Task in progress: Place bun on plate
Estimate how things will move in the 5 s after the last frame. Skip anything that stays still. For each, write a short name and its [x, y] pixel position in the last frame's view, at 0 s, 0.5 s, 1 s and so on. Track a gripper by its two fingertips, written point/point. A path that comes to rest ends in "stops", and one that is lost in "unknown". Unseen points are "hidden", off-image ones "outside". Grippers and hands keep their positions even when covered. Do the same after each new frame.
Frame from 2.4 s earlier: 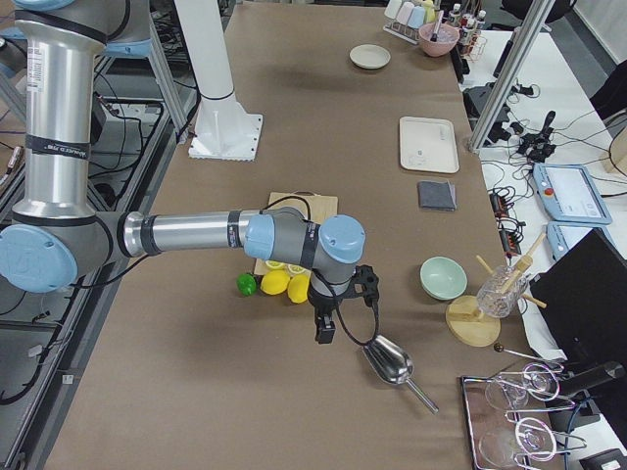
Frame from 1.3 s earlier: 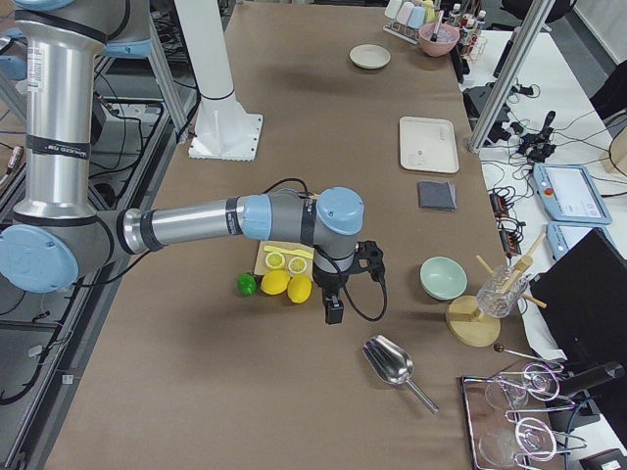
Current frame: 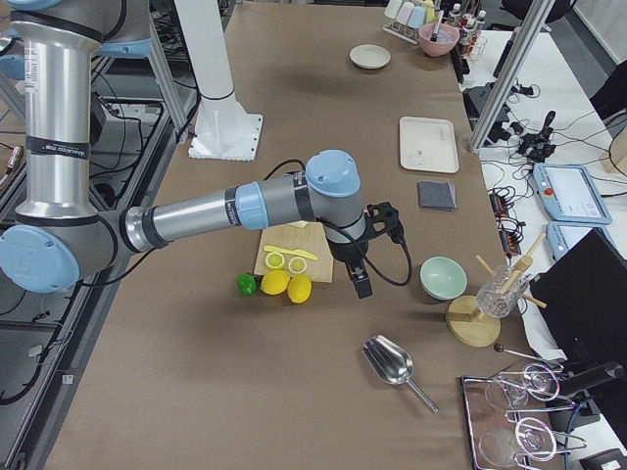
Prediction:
round cream plate: [369, 56] [369, 56] [369, 56] [369, 56] [369, 56] [369, 56] [371, 57] [374, 57] [382, 57] [378, 73] [362, 102]
robot's left gripper: outside outside outside/[367, 6] [368, 25]/[365, 33] [368, 37]/[366, 44] [367, 40]/[365, 45] [368, 42]/[366, 46] [370, 44]/[370, 45] [384, 43]/[384, 44] [379, 71]/[379, 71] [356, 106]/[356, 106]
robot's right gripper: [350, 265]/[363, 296] [352, 259]/[364, 291] [357, 239]/[365, 267] [354, 229]/[361, 255] stops

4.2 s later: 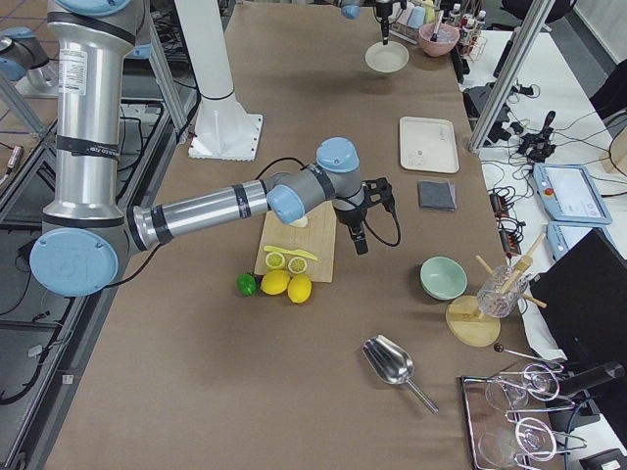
round cream plate: [387, 57] [371, 86] [354, 115] [341, 139] stops
robot's left gripper: [385, 51]/[385, 51] [368, 88]/[368, 88] [347, 117]/[347, 117] [333, 127]/[334, 129] [340, 110]/[343, 115] [366, 60]/[367, 69] [374, 13]/[372, 23] [373, 7]/[370, 17] stops
robot's right gripper: [354, 227]/[362, 253] [355, 226]/[362, 252] [355, 226]/[361, 252] [355, 226]/[361, 252] [356, 215]/[361, 242] [350, 196]/[351, 220] [329, 189]/[328, 211] [306, 203]/[302, 224] [300, 210]/[295, 231] [297, 214]/[293, 228] [296, 216]/[293, 225]

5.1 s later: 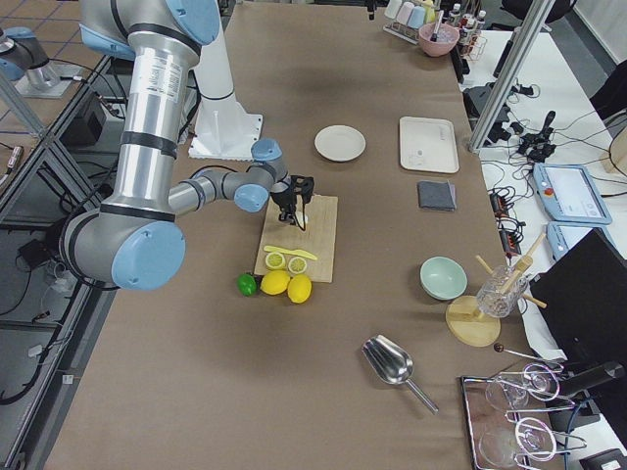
small white bun: [298, 218] [310, 192] [322, 167] [335, 141] [337, 139] [337, 139] [337, 139] hidden hidden hidden [337, 139]
robot's left gripper: [374, 8]/[371, 18] [372, 7]/[370, 16] [367, 1]/[367, 11] [365, 1]/[366, 11] [365, 2]/[365, 12] [362, 2]/[363, 12] outside/[353, 1] outside stops
robot's right gripper: [296, 216]/[294, 223] [307, 193]/[307, 196] [326, 156]/[326, 159] [337, 136]/[337, 142] [339, 127]/[337, 141] [347, 123]/[345, 140] [363, 126]/[363, 143] [382, 146]/[389, 164] [381, 211]/[393, 236] [336, 277]/[342, 309] [327, 290]/[329, 324]

